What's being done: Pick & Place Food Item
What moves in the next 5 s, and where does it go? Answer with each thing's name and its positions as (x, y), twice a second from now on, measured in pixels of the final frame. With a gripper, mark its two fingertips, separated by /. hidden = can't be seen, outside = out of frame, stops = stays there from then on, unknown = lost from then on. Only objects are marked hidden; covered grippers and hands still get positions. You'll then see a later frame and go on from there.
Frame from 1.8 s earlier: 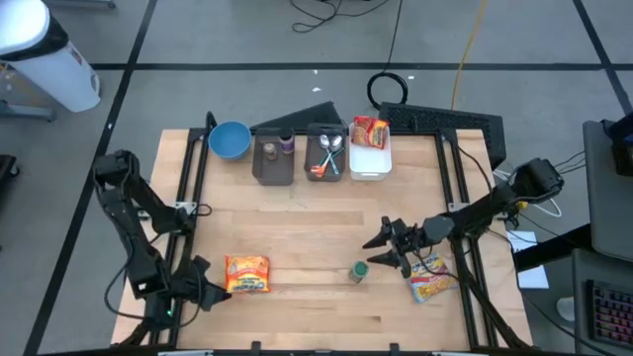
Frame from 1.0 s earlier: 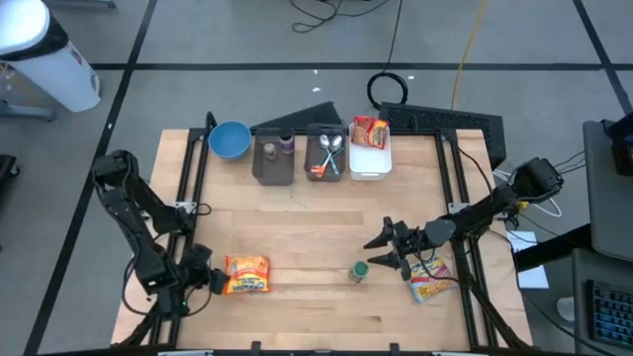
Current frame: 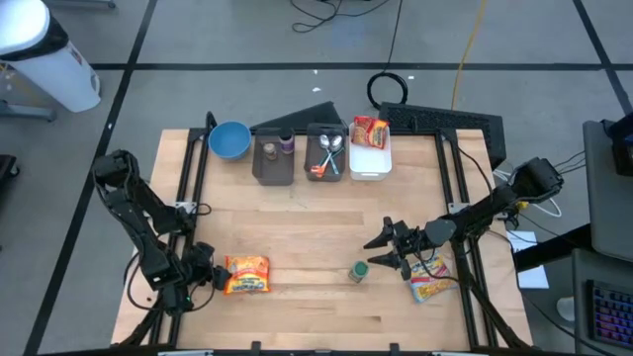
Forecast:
orange ramen packet: (246, 274) (246, 274) (246, 275) (254, 261) (262, 247) (257, 239) (277, 245) (291, 246) (296, 242) stops
robot's left gripper: (223, 271)/(231, 274) (227, 273)/(228, 274) (228, 275)/(228, 275) (234, 267)/(234, 267) (249, 246)/(249, 246) (260, 240)/(260, 240) (277, 252)/(277, 252) (288, 239)/(288, 239) (291, 233)/(291, 233) stops
robot's right gripper: (367, 261)/(363, 249) (367, 261)/(363, 249) (367, 261)/(364, 249) (367, 260)/(364, 248) (367, 259)/(363, 247) (357, 260)/(353, 247) (341, 249)/(335, 235) (331, 235)/(323, 222) (319, 230)/(311, 218) (313, 237)/(304, 225) (310, 239)/(303, 226)

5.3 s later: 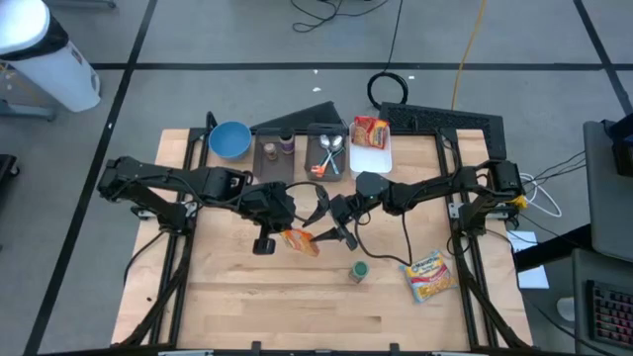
orange ramen packet: (299, 241) (301, 236) (300, 232) (301, 234) (301, 235) (307, 233) (321, 209) (339, 177) (358, 148) (368, 139) (367, 140)
robot's left gripper: (291, 228)/(291, 228) (293, 223)/(293, 223) (296, 224)/(296, 224) (296, 224)/(296, 224) (296, 224)/(296, 226) (299, 229)/(298, 238) (287, 200)/(285, 215) (285, 206)/(283, 220) (286, 215)/(284, 228) stops
robot's right gripper: (310, 240)/(303, 227) (309, 240)/(302, 227) (306, 236)/(301, 224) (303, 227)/(302, 226) (303, 227)/(303, 227) (303, 227)/(303, 227) (316, 208)/(316, 208) (345, 163)/(345, 163) (369, 131)/(369, 131) stops

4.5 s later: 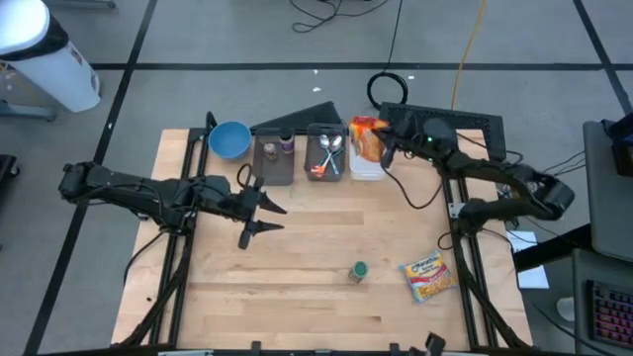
orange ramen packet: (368, 139) (367, 140) (366, 141) (366, 144) (368, 149) stops
robot's right gripper: (372, 129)/(372, 129) (368, 129)/(368, 129) (373, 124)/(373, 124) (372, 128)/(374, 125) (369, 126)/(376, 116) (365, 153)/(369, 141) (373, 147)/(376, 137) (376, 146)/(378, 137) (381, 143)/(384, 134) (379, 143)/(381, 137) (382, 139)/(382, 139)

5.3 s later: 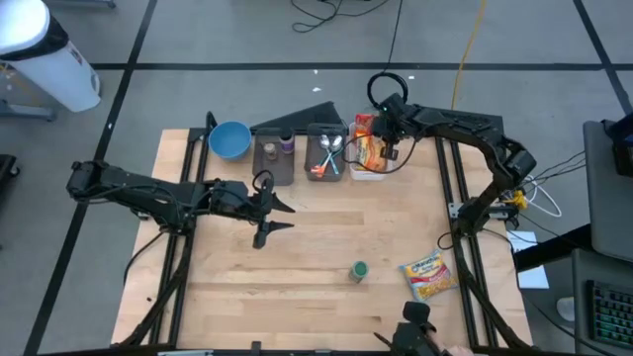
orange ramen packet: (372, 151) (370, 148) (368, 145) (366, 141) (365, 152) (372, 162) (366, 162) (363, 163) (362, 164) (361, 166) (359, 171)
robot's right gripper: (383, 136)/(383, 136) (381, 120)/(381, 120) (380, 128)/(380, 128) (379, 122)/(379, 122) (371, 142)/(371, 142) (380, 147)/(380, 147) (369, 148)/(369, 148) (375, 153)/(375, 153) (375, 162)/(375, 162) (372, 171)/(372, 171) (372, 176)/(372, 176)

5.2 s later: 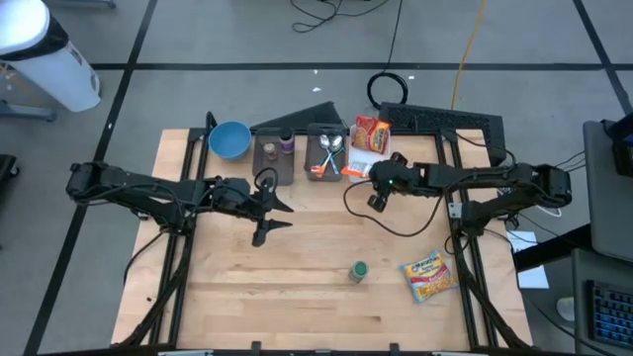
robot's left gripper: (294, 212)/(293, 225) (294, 212)/(293, 225) (294, 211)/(293, 225) (296, 207)/(296, 220) (296, 219)/(295, 232) (307, 245)/(304, 258) (325, 246)/(323, 260) (335, 244)/(332, 258) (333, 244)/(330, 258) (332, 245)/(329, 259) (333, 251)/(330, 265)
robot's right gripper: (370, 181)/(371, 180) (366, 184)/(372, 173) (364, 171)/(370, 159) (353, 174)/(357, 162) (355, 226)/(355, 211) (366, 251)/(363, 235) (373, 265)/(371, 251) (374, 276)/(372, 261) (373, 277)/(370, 260) (369, 280)/(367, 262) (359, 278)/(359, 260)

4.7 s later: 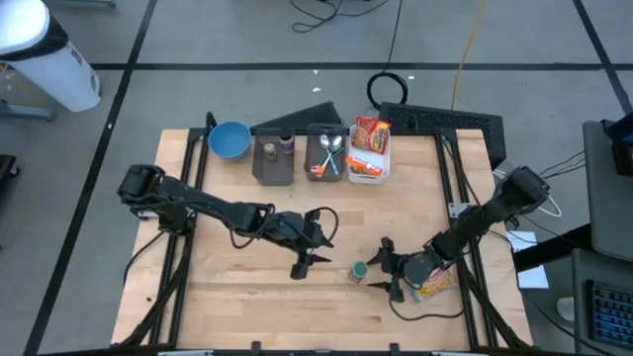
green-lidded spice jar: (358, 272) (354, 268) (354, 263) (353, 262) (348, 262) (345, 256) (343, 250) (340, 247) (337, 245) (335, 243) (335, 240)
robot's left gripper: (333, 248)/(330, 262) (332, 257)/(330, 270) (337, 262)/(334, 275) (338, 260)/(336, 272) (333, 237)/(332, 250) (337, 233)/(335, 247) (341, 231)/(339, 245) (340, 225)/(337, 249) (333, 223)/(332, 249) (335, 227)/(335, 250) (337, 222)/(338, 246)
robot's right gripper: (367, 285)/(365, 266) (355, 279)/(355, 260) (348, 271)/(348, 253) (348, 270)/(348, 258) (340, 269)/(339, 256) (337, 257)/(335, 244) (337, 258)/(335, 245) (337, 258)/(335, 245) (333, 258)/(330, 244) (331, 254)/(328, 241) (329, 251)/(326, 237)

